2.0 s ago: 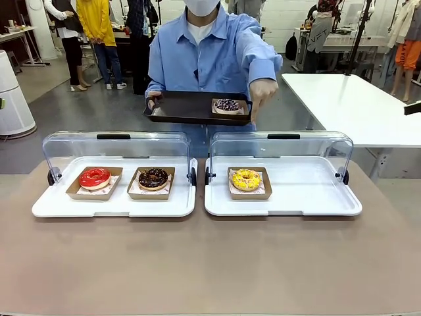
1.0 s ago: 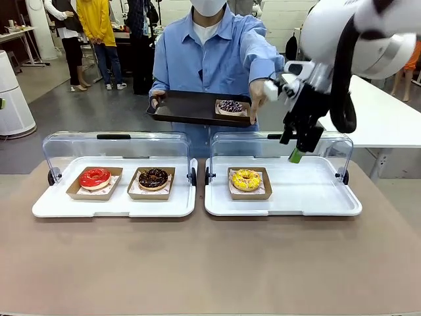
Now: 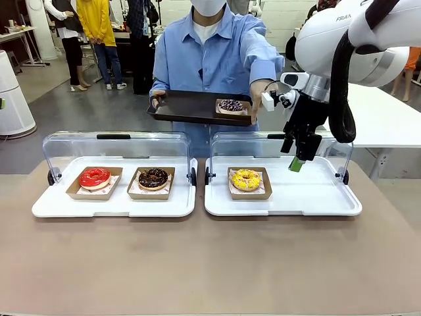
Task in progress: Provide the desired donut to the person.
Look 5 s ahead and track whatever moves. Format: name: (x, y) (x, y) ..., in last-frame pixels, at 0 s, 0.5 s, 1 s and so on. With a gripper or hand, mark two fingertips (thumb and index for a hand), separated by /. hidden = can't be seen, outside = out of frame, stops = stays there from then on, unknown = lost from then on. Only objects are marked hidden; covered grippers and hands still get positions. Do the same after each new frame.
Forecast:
human hand on the right: (261, 107)/(253, 124) (259, 107)/(251, 124) (258, 107)/(251, 125) (258, 108)/(250, 125) (257, 108)/(249, 125) (256, 108)/(249, 125) (256, 108)/(248, 125) (255, 107)/(247, 124) (254, 105)/(246, 122) (252, 103)/(243, 120) (252, 102)/(243, 119)
robot's right gripper: (284, 153)/(293, 171) (275, 160)/(279, 178) (260, 173)/(259, 192) (260, 173)/(260, 191) (261, 181)/(265, 198) (261, 184)/(265, 200) (258, 185)/(262, 202) (262, 187)/(265, 203) stops

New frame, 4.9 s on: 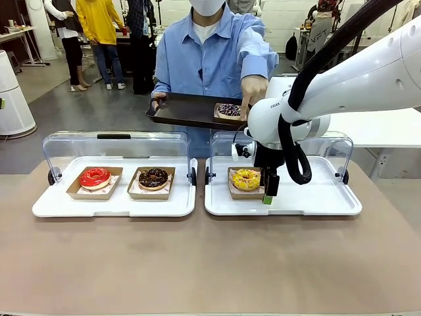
yellow donut in paper box: (249, 182) (249, 182) (251, 183) (251, 185) (249, 186) (243, 186) (237, 180) (232, 168) (232, 155) stops
human hand on the left: (165, 95)/(156, 108) (166, 95)/(157, 108) (166, 95)/(157, 108) (166, 95)/(158, 108) (164, 95)/(156, 108) (163, 95)/(155, 108) (163, 95)/(155, 107) (163, 94)/(155, 106) (163, 95)/(155, 105) (158, 99)/(149, 111) (155, 103)/(145, 115)
human hand on the right: (251, 102)/(243, 119) (252, 101)/(243, 119) (253, 100)/(244, 118) (255, 98)/(245, 117) (263, 74)/(262, 81) (258, 87)/(260, 95) (253, 100)/(257, 111) (254, 98)/(258, 110) (254, 97)/(259, 109) (252, 97)/(261, 111) (251, 99)/(262, 112)
robot's right gripper: (263, 187)/(266, 204) (264, 198)/(265, 201) (266, 201)/(267, 202) (266, 201)/(266, 202) (266, 202)/(266, 202) (258, 197)/(258, 198) (259, 196)/(259, 196) (255, 183)/(255, 183) (256, 167)/(256, 167) stops

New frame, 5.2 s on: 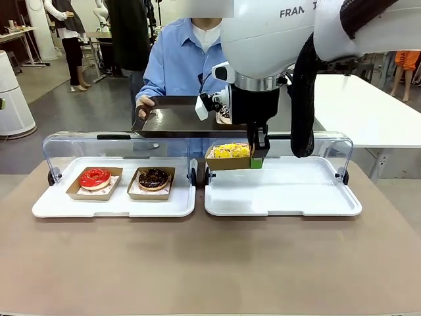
yellow donut in paper box: (232, 155) (214, 139) (196, 123) (176, 106) (173, 107) (170, 109) (177, 110) (181, 115) (181, 115) (176, 116) (174, 115)
human hand on the left: (154, 104)/(144, 117) (155, 103)/(145, 117) (155, 102)/(145, 117) (155, 101)/(145, 116) (154, 101)/(144, 115) (154, 100)/(144, 114) (154, 100)/(144, 115) (154, 101)/(144, 115) (153, 102)/(143, 116) (147, 103)/(139, 117) (145, 102)/(136, 117)
human hand on the right: (250, 99)/(263, 113) (251, 99)/(264, 112) (251, 98)/(266, 111) (251, 98)/(265, 111) (250, 98)/(265, 110) (249, 97)/(265, 109) (250, 97)/(265, 109) (250, 99)/(265, 111) (249, 98)/(264, 110) (244, 97)/(259, 110) (241, 95)/(256, 108)
robot's right gripper: (256, 167)/(256, 168) (256, 167)/(256, 168) (224, 136)/(224, 137) (198, 115)/(198, 115) (188, 118)/(188, 119) (190, 119)/(190, 119) (195, 119)/(196, 120) (196, 112)/(197, 126) (195, 110)/(197, 126) (196, 108)/(198, 125) (240, 105)/(246, 126)

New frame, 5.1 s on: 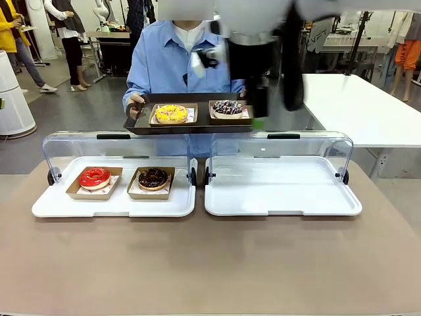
yellow donut in paper box: (174, 115) (182, 106) (214, 101) (247, 95) (280, 90) (312, 90) (341, 96) (369, 104) (377, 111) (375, 115) (375, 115)
black serving tray: (193, 113) (200, 106) (225, 100) (250, 94) (274, 88) (299, 87) (327, 92) (353, 102) (361, 109) (359, 113) (359, 113)
white-sprinkled chocolate donut in paper box: (230, 110) (236, 103) (257, 96) (278, 88) (295, 81) (309, 79) (327, 84) (348, 93) (356, 99) (355, 103) (355, 103)
human hand on the left: (144, 101)/(136, 117) (150, 94)/(143, 109) (179, 92)/(176, 105) (207, 91)/(210, 101) (240, 89)/(246, 98) (283, 93)/(287, 100) (329, 106)/(325, 110) (361, 116)/(360, 121) (372, 123)/(377, 130) (372, 126)/(376, 133) (371, 126)/(375, 133)
human hand on the right: (241, 95)/(255, 108) (242, 90)/(259, 101) (254, 84)/(269, 91) (266, 78)/(279, 82) (275, 72)/(286, 75) (282, 71)/(292, 74) (297, 76)/(305, 79) (320, 85)/(328, 89) (328, 92)/(336, 95) (328, 95)/(335, 99) (327, 96)/(335, 100)
robot's right gripper: (258, 107)/(264, 130) (301, 131)/(304, 155) (300, 128)/(302, 153) (305, 122)/(309, 144) (375, 80)/(392, 99) (418, 122)/outside outside stops

